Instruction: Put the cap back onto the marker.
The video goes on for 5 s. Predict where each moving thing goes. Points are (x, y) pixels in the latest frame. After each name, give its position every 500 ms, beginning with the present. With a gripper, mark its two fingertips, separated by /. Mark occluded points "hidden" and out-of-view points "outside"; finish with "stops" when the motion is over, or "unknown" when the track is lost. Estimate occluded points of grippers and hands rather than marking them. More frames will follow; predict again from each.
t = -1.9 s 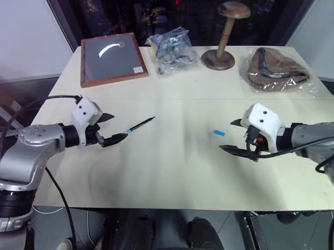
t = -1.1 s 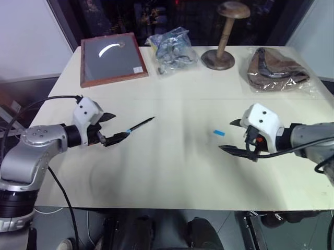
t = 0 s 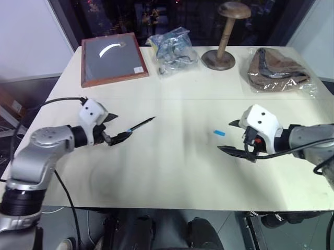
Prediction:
black marker with blue band: (139, 126) (139, 126) (139, 126) (139, 126) (139, 125) (143, 122) (141, 122) (140, 121) (144, 121) (154, 126) (161, 129)
blue marker cap: (219, 133) (219, 133) (219, 133) (219, 133) (219, 133) (219, 133) (216, 132) (218, 133) (217, 133) (204, 132) (195, 131)
left gripper: (118, 116)/(133, 132) (125, 116)/(140, 130) (131, 116)/(143, 131) (137, 121)/(142, 129) (139, 124)/(141, 126) (142, 121)/(144, 124) (141, 121)/(142, 124) (140, 120)/(142, 123) (144, 120)/(145, 124) (154, 124)/(155, 127) (161, 127)/(162, 131)
right gripper: (228, 124)/(217, 146) (226, 132)/(213, 153) (227, 135)/(212, 155) (228, 135)/(212, 155) (230, 131)/(214, 151) (228, 123)/(214, 140) (220, 122)/(209, 137) (220, 124)/(211, 137) (215, 130)/(213, 136) (202, 129)/(200, 135) (192, 129)/(191, 134)

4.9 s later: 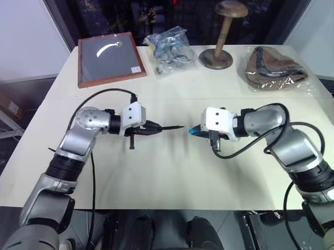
blue marker cap: (195, 131) (194, 131) (193, 131) (191, 132) (190, 132) (186, 133) (185, 134) (184, 133) (182, 132) stops
right gripper: (192, 129)/(191, 134) (191, 128)/(190, 134) (190, 129)/(189, 134) (188, 129)/(187, 134) (187, 129)/(186, 135) (183, 130)/(182, 136) (182, 131)/(181, 137) (181, 130)/(181, 136) (180, 129)/(179, 135) stops

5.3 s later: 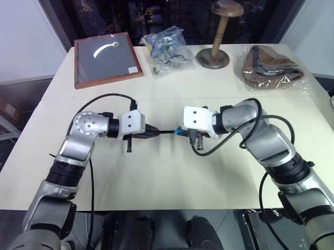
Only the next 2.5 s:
black marker with blue band: (160, 132) (159, 141) (140, 134) (124, 140) (127, 150) (134, 155)
blue marker cap: (180, 131) (180, 139) (153, 125) (131, 127) (134, 135) (141, 137)
left gripper: (159, 130)/(160, 133) (159, 138)/(160, 142) (138, 134)/(141, 136) (122, 142)/(126, 143) (110, 148)/(124, 150) (96, 148)/(125, 151)
right gripper: (178, 129)/(177, 134) (177, 121)/(179, 143) (195, 120)/(190, 145) (201, 125)/(192, 148) (199, 129)/(192, 153) (198, 135)/(195, 161)

